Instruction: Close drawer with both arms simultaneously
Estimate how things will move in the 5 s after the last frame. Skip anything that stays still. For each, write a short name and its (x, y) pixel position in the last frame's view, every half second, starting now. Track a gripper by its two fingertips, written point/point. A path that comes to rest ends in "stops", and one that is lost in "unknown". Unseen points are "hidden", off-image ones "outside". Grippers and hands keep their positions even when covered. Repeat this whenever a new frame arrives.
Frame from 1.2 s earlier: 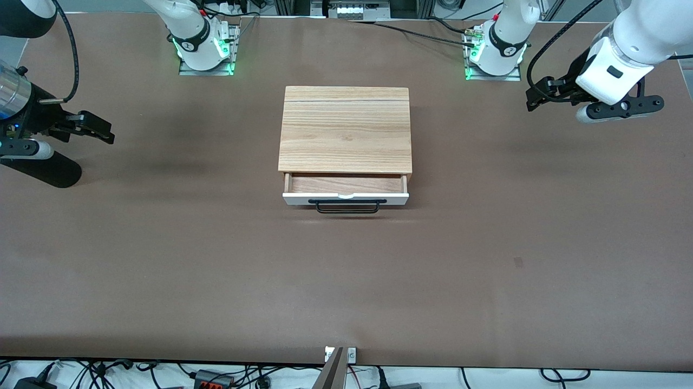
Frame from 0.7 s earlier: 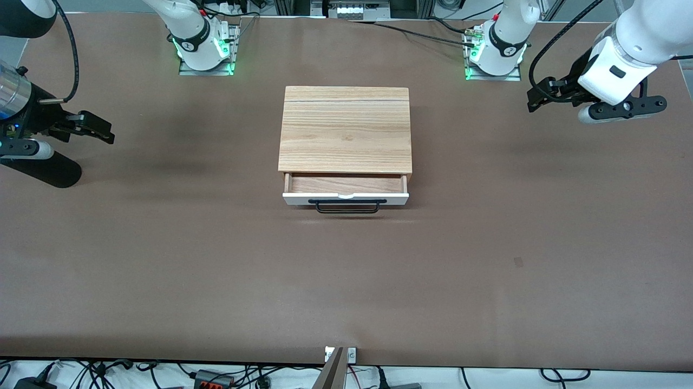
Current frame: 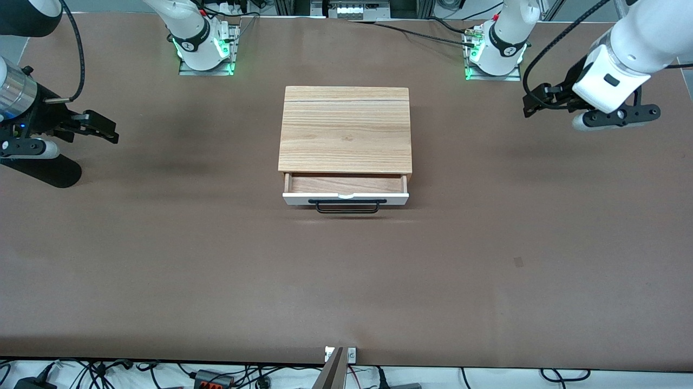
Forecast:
white drawer with black handle: (345, 192) (345, 192) (345, 192) (345, 192) (345, 192) (345, 191) (345, 187) (345, 184) (345, 181) stops
robot's left gripper: (526, 114)/(566, 110) (517, 128)/(556, 125) (453, 166)/(488, 166) (422, 204)/(455, 205) (405, 221)/(436, 223) (398, 212)/(429, 214) (401, 202)/(431, 204) (396, 188)/(426, 190) (396, 188)/(425, 190) (406, 204)/(437, 206) (434, 203)/(467, 203)
robot's right gripper: (75, 139)/(116, 140) (122, 148)/(158, 145) (217, 190)/(248, 183) (273, 219)/(302, 214) (283, 219)/(311, 213) (284, 210)/(311, 205) (285, 199)/(312, 193) (286, 196)/(313, 191) (287, 196)/(314, 190) (287, 192)/(313, 187) (286, 188)/(313, 183)

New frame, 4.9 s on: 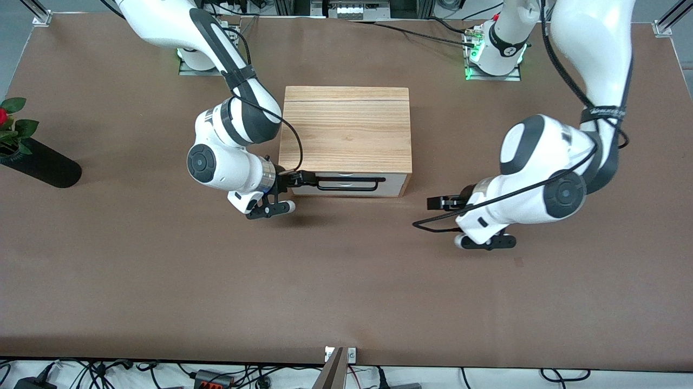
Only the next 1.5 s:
robot's left gripper: (428, 205)/(461, 205) (463, 193)/(498, 192) (514, 172)/(551, 168) (546, 144)/(587, 138)
robot's right gripper: (286, 188)/(313, 183) (279, 195)/(307, 188) (209, 203)/(244, 195) (127, 164)/(169, 162)

